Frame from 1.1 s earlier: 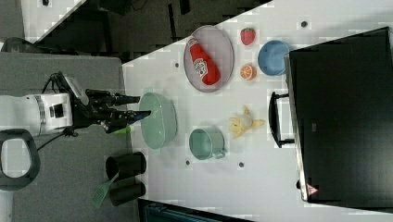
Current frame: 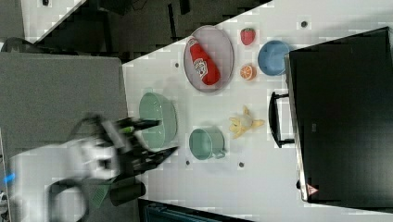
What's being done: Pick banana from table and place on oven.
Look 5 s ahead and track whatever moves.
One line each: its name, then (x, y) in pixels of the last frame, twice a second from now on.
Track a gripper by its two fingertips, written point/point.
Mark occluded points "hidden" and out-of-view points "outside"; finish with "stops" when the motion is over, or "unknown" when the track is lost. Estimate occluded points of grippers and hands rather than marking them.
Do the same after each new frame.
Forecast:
yellow plush peeled banana: (245, 123) (245, 123) (243, 122) (238, 122) (232, 121) (228, 117) (224, 111) (220, 106) (293, 113) (332, 120) (337, 126)
black two-finger gripper: (160, 122)/(179, 148) (201, 124)/(216, 147) (226, 125)/(238, 144) (226, 126)/(236, 139) (225, 127)/(233, 134) (221, 124)/(229, 131) (216, 119)/(224, 128) (210, 114)/(220, 125) (283, 125)/(292, 134) (310, 127)/(324, 141) (292, 119)/(315, 147)

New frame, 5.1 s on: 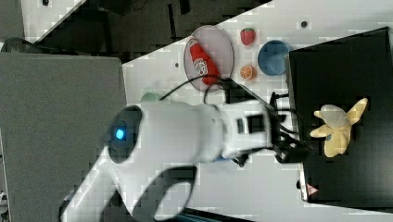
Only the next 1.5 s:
black two-finger gripper: (287, 117)/(313, 148) (201, 96)/(222, 117) (144, 105)/(164, 128) (106, 124)/(124, 151)

